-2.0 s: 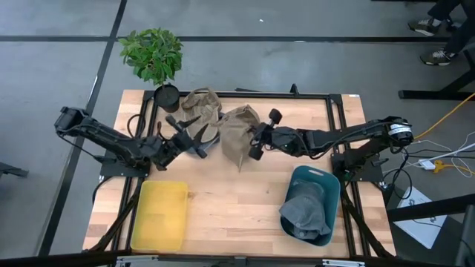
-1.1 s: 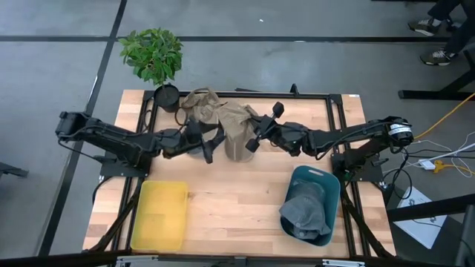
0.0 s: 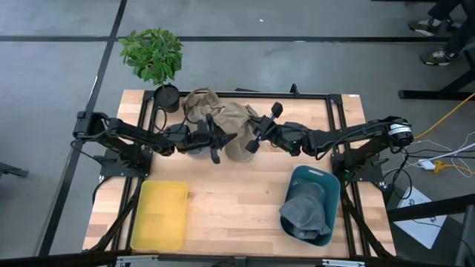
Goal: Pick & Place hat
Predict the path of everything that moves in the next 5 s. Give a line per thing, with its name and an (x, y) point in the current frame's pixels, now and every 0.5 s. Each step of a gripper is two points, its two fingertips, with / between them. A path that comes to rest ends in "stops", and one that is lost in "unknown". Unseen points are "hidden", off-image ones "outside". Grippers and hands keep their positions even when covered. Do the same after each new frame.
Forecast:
tan baseball cap: (232, 121) (227, 141) (213, 165) (210, 161) (210, 161) (211, 161) (221, 150) (231, 138) (238, 129) (235, 130) (235, 134)
robot's left gripper: (237, 132)/(237, 135) (227, 148)/(227, 149) (207, 153)/(207, 153) (204, 155)/(203, 155) (202, 157)/(202, 157) (202, 158)/(202, 158) (203, 158)/(203, 160) (209, 136)/(208, 147) (218, 126)/(219, 140) (235, 122)/(237, 136) (235, 119)/(239, 130)
robot's right gripper: (244, 116)/(244, 115) (240, 138)/(240, 135) (240, 162)/(238, 151) (236, 160)/(234, 143) (229, 156)/(225, 140) (225, 156)/(223, 150) (234, 152)/(234, 152) (248, 133)/(248, 132) (249, 121)/(249, 121) (241, 123)/(241, 123) (238, 125)/(238, 125)

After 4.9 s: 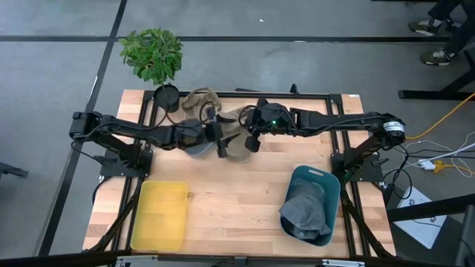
tan baseball cap: (235, 133) (235, 138) (229, 151) (221, 162) (222, 162) (225, 160) (229, 155) (229, 152) (229, 150) (230, 147) (231, 144)
robot's left gripper: (236, 120)/(240, 133) (235, 132)/(236, 135) (231, 149)/(231, 149) (221, 161)/(221, 161) (223, 155)/(223, 155) (222, 156)/(222, 157) (216, 163)/(216, 163) (229, 143)/(229, 143) (233, 136)/(233, 136) (232, 130)/(232, 131) (232, 129)/(232, 130)
robot's right gripper: (239, 124)/(239, 123) (239, 130)/(239, 130) (240, 147)/(239, 145) (244, 153)/(240, 143) (243, 151)/(238, 141) (243, 150)/(243, 150) (245, 145)/(244, 144) (257, 148)/(255, 140) (257, 150)/(256, 142) (250, 135)/(251, 127) (245, 136)/(246, 128)

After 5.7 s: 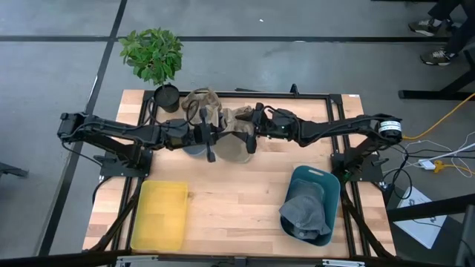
tan baseball cap: (233, 139) (233, 139) (234, 143) (235, 154) (235, 158) (234, 157) (233, 157) (234, 158) (233, 160) (216, 170) (200, 183)
robot's left gripper: (232, 131)/(232, 132) (230, 129)/(231, 129) (226, 133)/(227, 137) (224, 137)/(224, 147) (232, 145)/(231, 153) (234, 149)/(232, 157) (236, 151)/(234, 157) (235, 152)/(235, 153) (233, 150)/(233, 150) (218, 155)/(218, 155) (199, 171)/(199, 171)
robot's right gripper: (230, 133)/(235, 118) (229, 130)/(231, 123) (233, 130)/(233, 129) (237, 148)/(237, 148) (236, 153)/(236, 153) (236, 153)/(236, 152) (236, 153)/(236, 152) (236, 153)/(236, 153) (236, 154)/(235, 151) (237, 158)/(234, 148) (237, 158)/(234, 147)

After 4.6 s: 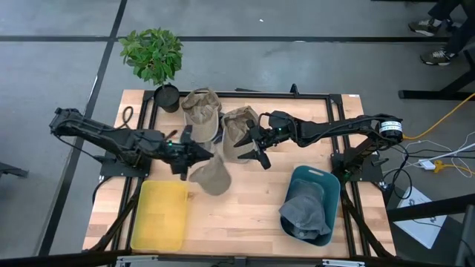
tan baseball cap: (212, 173) (197, 186) (183, 190) (160, 201) (155, 206) (161, 204) (162, 202) (162, 203) (163, 202) stops
robot's left gripper: (213, 157)/(213, 157) (196, 175)/(196, 175) (180, 179)/(180, 179) (157, 192)/(157, 192) (155, 198)/(155, 198) (156, 201)/(156, 201) (152, 196)/(152, 196) (155, 198)/(155, 198) (157, 196)/(156, 197) (163, 192)/(159, 196) (165, 188)/(162, 191)

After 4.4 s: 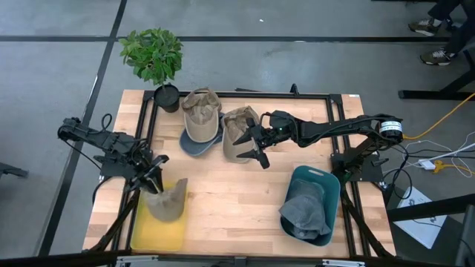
robot's left gripper: (163, 192)/(159, 196) (168, 188)/(165, 191) (152, 188)/(150, 190) (154, 175)/(152, 178) (181, 160)/(180, 164) (193, 178)/(193, 178) (184, 162)/(184, 162) (177, 172)/(177, 172) (180, 188)/(180, 188) (185, 178)/(185, 178) (181, 192)/(181, 192)

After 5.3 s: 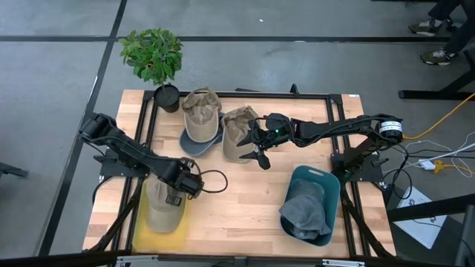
tan baseball cap: (165, 205) (174, 191) stops
tan baseball cap: (201, 115) (201, 115) (201, 115) (201, 115) (201, 115) (199, 113) (197, 112) (207, 112) (218, 112) (220, 108) (226, 129)
tan baseball cap: (240, 133) (240, 133) (240, 133) (240, 133) (240, 133) (240, 133) (240, 134) (251, 136) (261, 139) stops
blue baseball cap: (201, 133) (201, 133) (201, 133) (201, 133) (201, 133) (202, 133) (204, 132) (215, 138) (226, 145) stops
yellow plastic bin: (161, 215) (173, 200) stops
robot's left gripper: (186, 183)/(186, 183) (199, 160)/(199, 160) (197, 136)/(197, 136) (196, 134)/(196, 137) (194, 130)/(190, 139) (187, 131)/(183, 136) (192, 131)/(192, 132) (200, 133)/(200, 134) (204, 126)/(204, 127) (205, 123)/(205, 123) (206, 142)/(206, 143)
robot's right gripper: (239, 158)/(237, 147) (240, 158)/(237, 146) (242, 150)/(242, 139) (242, 149)/(242, 138) (243, 150)/(243, 138) (243, 150)/(244, 139) (243, 150)/(244, 139) (243, 150)/(243, 138) (240, 148)/(241, 137) (238, 146)/(238, 134) (234, 146)/(233, 134)

